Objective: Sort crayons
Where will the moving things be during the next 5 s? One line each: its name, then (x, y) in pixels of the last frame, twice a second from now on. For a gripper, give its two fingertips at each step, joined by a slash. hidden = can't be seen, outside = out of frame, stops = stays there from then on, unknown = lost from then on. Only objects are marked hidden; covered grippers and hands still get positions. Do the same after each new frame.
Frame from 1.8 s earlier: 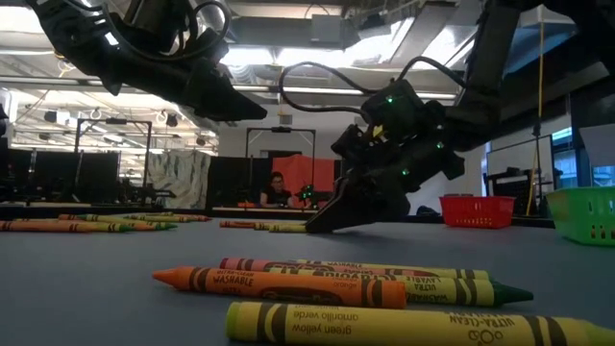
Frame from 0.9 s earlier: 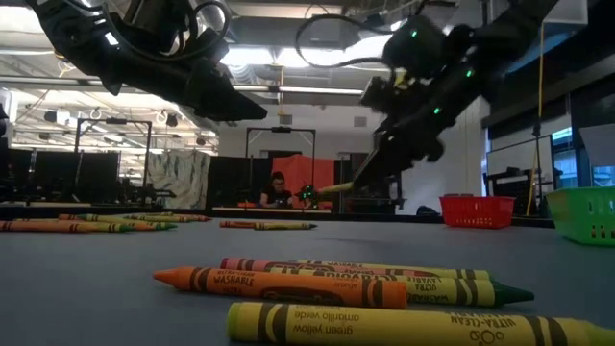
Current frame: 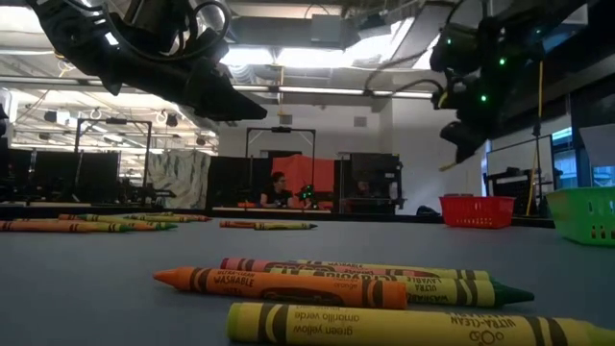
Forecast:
yellow-green crayon: (455, 163) (475, 171) hidden hidden hidden hidden hidden hidden hidden hidden hidden
green crayon: (285, 227) (285, 227) (285, 227) (285, 227) (285, 227) (285, 227) (285, 227) (283, 226) (300, 223) (346, 169) (417, 155)
robot's right gripper: (460, 161)/(462, 159) (480, 177)/(482, 176) (479, 187)/(487, 180) (382, 151)/(387, 152) (330, 160)/(333, 163) (301, 205)/(301, 206) (303, 233)/(302, 231) (305, 236)/(305, 236) (314, 219)/(314, 219) (363, 166)/(362, 165) (440, 143)/(441, 143)

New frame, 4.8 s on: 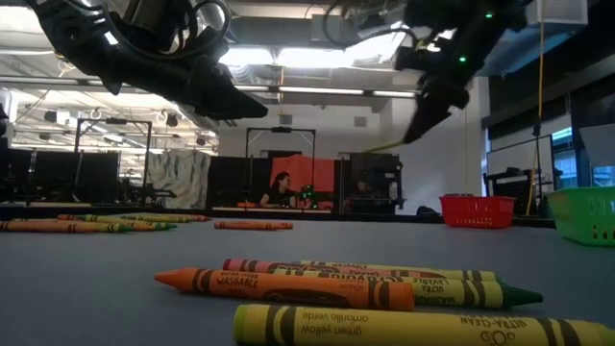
green crayon: (388, 146) (460, 167) hidden hidden hidden hidden hidden hidden hidden hidden hidden
red-orange crayon: (259, 226) (259, 226) (259, 226) (259, 226) (259, 226) (259, 226) (259, 226) (259, 226) (264, 219) (270, 211) (363, 185)
robot's right gripper: (408, 141)/(408, 141) (473, 163)/(474, 163) (487, 183)/(492, 181) (412, 136)/(419, 143) (354, 110)/(355, 119) (307, 144)/(310, 151) (281, 191)/(286, 194) (273, 222)/(280, 221) (280, 228)/(281, 228) (290, 208)/(290, 208) (351, 145)/(351, 146)

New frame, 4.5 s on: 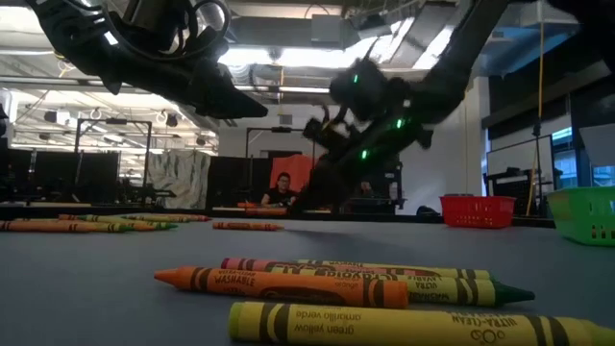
red-orange crayon: (270, 211) (363, 185) (456, 158) (549, 132) hidden hidden hidden hidden hidden hidden hidden
robot's right gripper: (290, 208)/(290, 208) (351, 145)/(351, 146) (454, 122)/(454, 123) (579, 109)/(580, 111) outside (536, 116)/(536, 129) (385, 127)/(383, 129) (294, 185)/(298, 185) (259, 216)/(266, 214) (261, 231)/(266, 229) (266, 231)/(267, 231)

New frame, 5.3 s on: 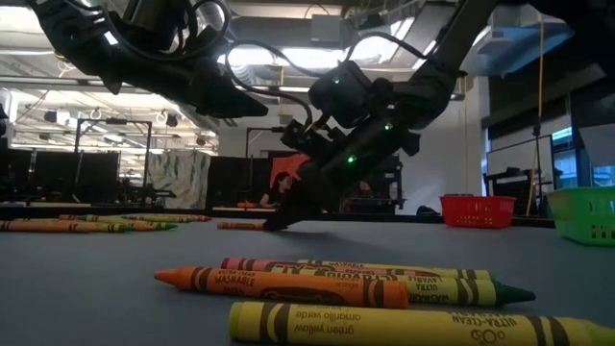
orange crayon: (252, 227) (299, 193) (376, 157) (489, 127) (583, 142) (609, 176) hidden hidden hidden hidden hidden
robot's left gripper: (265, 114)/(266, 112) (266, 114)/(266, 112) (266, 114)/(266, 112) (266, 114)/(266, 112) (266, 114)/(266, 112) (266, 114)/(266, 112) (266, 113)/(267, 111) (266, 113)/(267, 111) (268, 99)/(265, 95) (265, 91)/(260, 86) (256, 115)/(251, 112)
robot's right gripper: (271, 227)/(271, 227) (304, 190)/(304, 190) (385, 156)/(384, 156) (526, 111)/(525, 112) (613, 129)/(613, 129) outside outside (562, 73)/(550, 88) (490, 105)/(473, 111) (430, 187)/(406, 190) (447, 213)/(412, 231)

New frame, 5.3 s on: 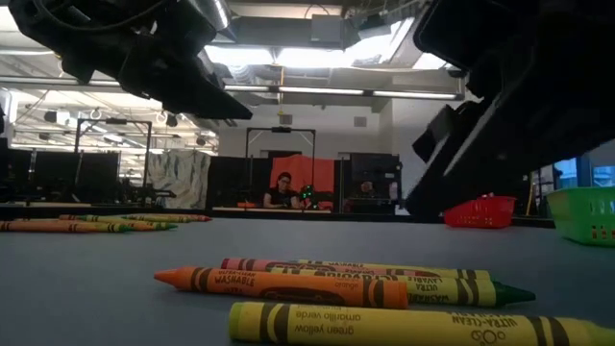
green crayon: (385, 271) (381, 271) (373, 269) (360, 256) (360, 224) (411, 199) (463, 175) hidden hidden hidden hidden
robot's left gripper: (253, 117)/(247, 115) (251, 116)/(244, 113) (251, 116)/(244, 113) (251, 116)/(244, 113) (251, 116)/(244, 113) (251, 116)/(244, 113) (252, 113)/(245, 111) (254, 108)/(248, 106) (252, 113)/(245, 110) (251, 114)/(245, 110) (269, 124)/(260, 120)
robot's right gripper: (444, 198)/(412, 218) (441, 282)/(412, 283) (428, 291)/(409, 286) (395, 277)/(393, 275) (369, 193)/(369, 193) (421, 135)/(421, 135) (477, 160)/(479, 159) (495, 185)/(497, 183) (493, 189)/(495, 189) (479, 184)/(490, 178) (411, 129)/(418, 131)

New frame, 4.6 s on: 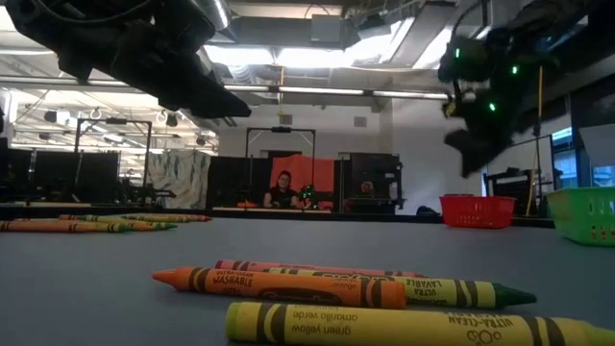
red crayon: (328, 274) (328, 274) (328, 274) (329, 274) (337, 272) (352, 267) hidden hidden hidden hidden hidden
robot's left gripper: (251, 114)/(245, 110) (273, 121)/(262, 114) (284, 175)/(265, 167) (266, 214)/(237, 206) (276, 271)/(256, 275) (293, 260)/(287, 263) (295, 230)/(295, 230) outside outside outside outside
robot's right gripper: (460, 174)/(471, 169) (408, 112)/(413, 117) (379, 42)/(379, 56) (394, 41)/(387, 60) (393, 55)/(386, 72) (393, 55)/(386, 72) (396, 46)/(389, 66) outside outside outside outside

